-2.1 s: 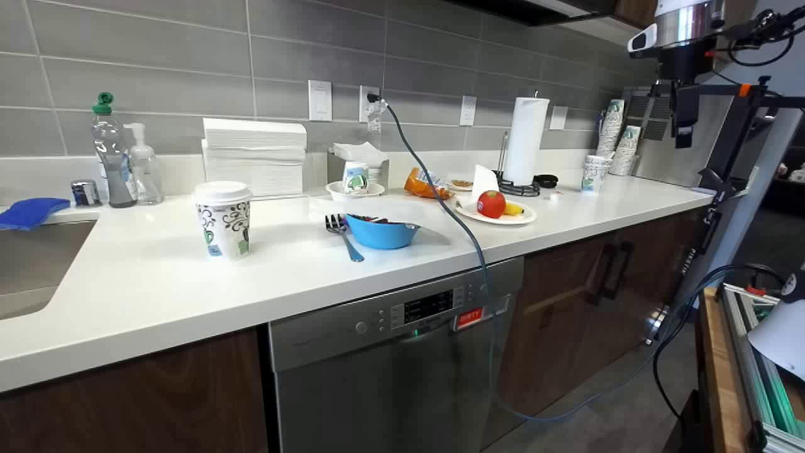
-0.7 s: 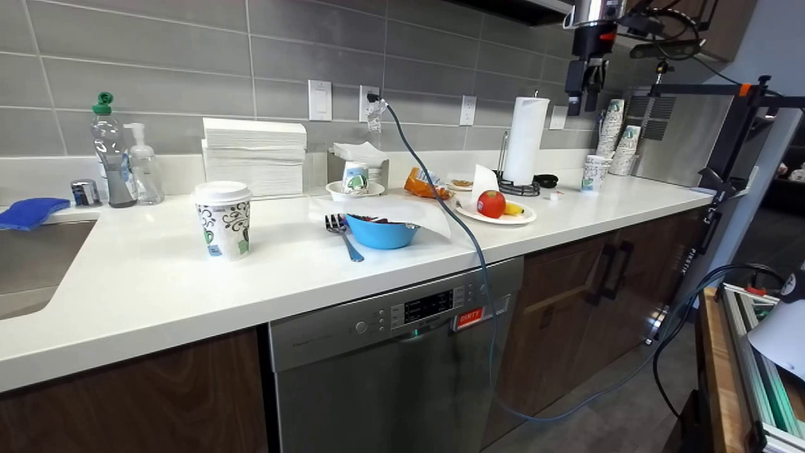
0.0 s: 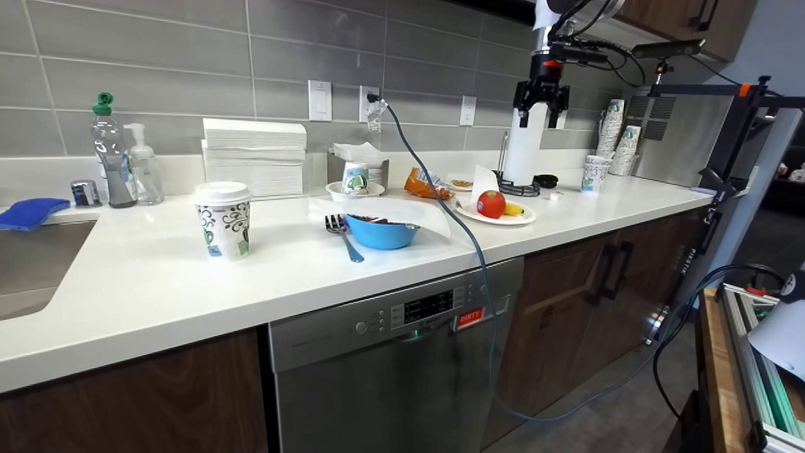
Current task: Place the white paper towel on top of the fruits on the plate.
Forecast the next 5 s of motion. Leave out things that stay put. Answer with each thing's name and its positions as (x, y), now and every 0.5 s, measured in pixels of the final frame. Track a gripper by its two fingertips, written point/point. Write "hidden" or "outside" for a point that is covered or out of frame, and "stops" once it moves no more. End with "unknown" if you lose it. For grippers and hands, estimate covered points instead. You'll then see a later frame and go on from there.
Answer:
gripper: (551, 129)/(525, 129) (546, 128)/(519, 128) (535, 139)/(514, 141) (515, 162)/(498, 162) (500, 173)/(483, 172) (494, 179)/(485, 177) (492, 175)/(492, 175) (502, 158)/(497, 156) (499, 160)/(498, 156) (487, 166)/(497, 162) (480, 176)/(492, 173)

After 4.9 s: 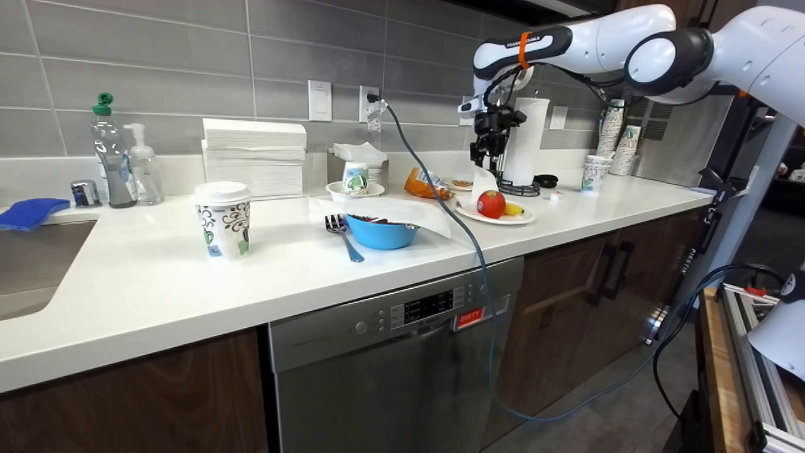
white paper towel: (484, 187) (488, 184) (492, 180) (492, 180) (494, 180) (497, 180) (501, 179) (505, 178) (506, 174) (496, 159) (480, 154)
gripper: (480, 175)/(493, 172) (494, 176)/(497, 175) (507, 161)/(507, 161) (508, 161)/(508, 161) (509, 161)/(509, 161) (513, 159)/(513, 159) (518, 158)/(518, 158) (521, 153)/(521, 153) (523, 145)/(523, 145) (516, 120)/(516, 120) (501, 120)/(501, 120)

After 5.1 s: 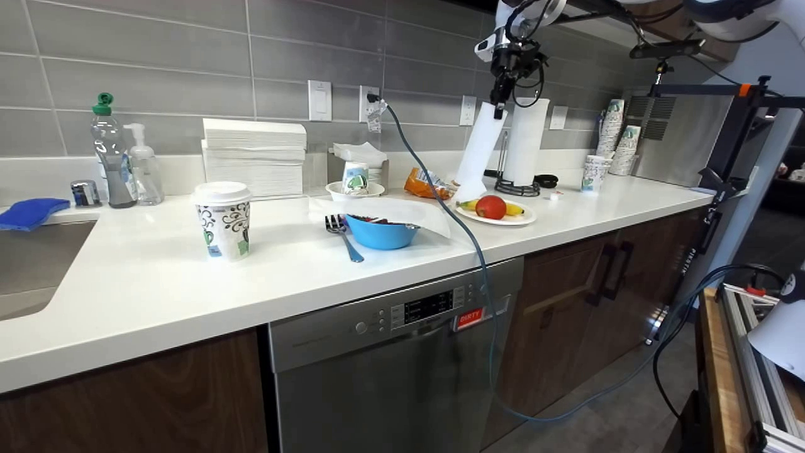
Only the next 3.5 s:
white paper towel: (475, 154) (465, 146) (453, 138) (446, 137) (470, 172) (486, 197) stops
gripper: (498, 120)/(498, 120) (479, 128)/(479, 127) (463, 128)/(463, 128) (476, 124)/(476, 124) (502, 184)/(503, 184) (517, 202)/(518, 201) (540, 159)/(543, 162) (556, 117)/(559, 124)

